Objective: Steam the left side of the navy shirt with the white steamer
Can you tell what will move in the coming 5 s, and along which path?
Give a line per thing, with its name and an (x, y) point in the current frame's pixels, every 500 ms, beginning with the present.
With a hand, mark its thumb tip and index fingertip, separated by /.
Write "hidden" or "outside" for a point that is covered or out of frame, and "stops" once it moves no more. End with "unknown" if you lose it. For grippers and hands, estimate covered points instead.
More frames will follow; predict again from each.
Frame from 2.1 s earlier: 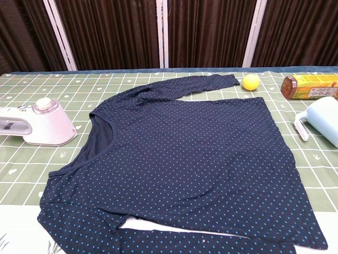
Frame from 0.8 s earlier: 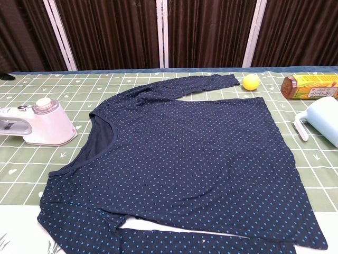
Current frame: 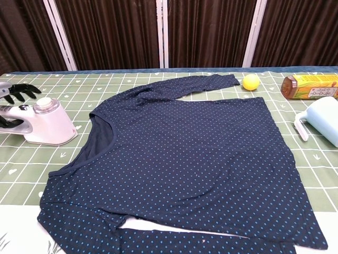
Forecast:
white handheld steamer: (40, 123) (36, 123) (44, 110) (95, 97) (146, 134) (147, 152) (147, 165) (149, 175) (133, 164) (117, 156) (122, 161)
five-fingered robot hand: (23, 122)/(41, 93) (22, 123)/(30, 106) (27, 112)/(37, 92) (83, 98)/(98, 76) (134, 130)/(146, 112) (134, 147)/(147, 130) (133, 158)/(146, 141) (133, 167)/(147, 150) (118, 157)/(132, 141) (103, 151)/(116, 134) (107, 156)/(121, 138)

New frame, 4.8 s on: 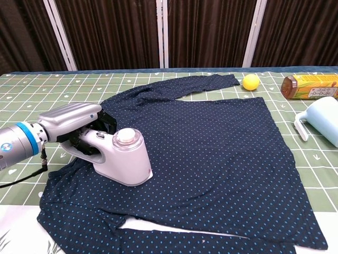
white handheld steamer: (113, 156) (135, 168) (154, 180) (137, 171) (113, 159) (116, 166) (129, 187) (115, 188) (96, 182) (83, 176) (88, 187)
five-fingered robot hand: (99, 152)/(112, 134) (120, 162)/(134, 144) (137, 172)/(151, 155) (121, 164)/(135, 147) (99, 154)/(112, 137) (101, 160)/(116, 143) (109, 177)/(126, 161) (96, 180)/(114, 162) (77, 174)/(95, 156) (64, 170)/(82, 151) (67, 179)/(86, 160)

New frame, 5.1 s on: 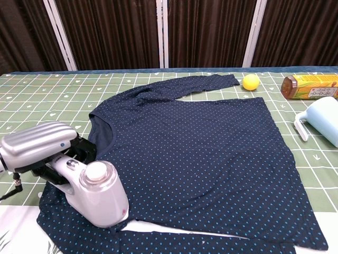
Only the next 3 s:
white handheld steamer: (91, 191) (99, 222) (97, 199) (59, 132) (38, 113) (46, 126) (46, 126)
five-fingered robot hand: (69, 183)/(89, 164) (72, 207)/(97, 190) (71, 187)/(95, 169) (40, 130)/(51, 110) (22, 116)/(27, 97) (31, 128)/(37, 103) (26, 126)/(43, 72)

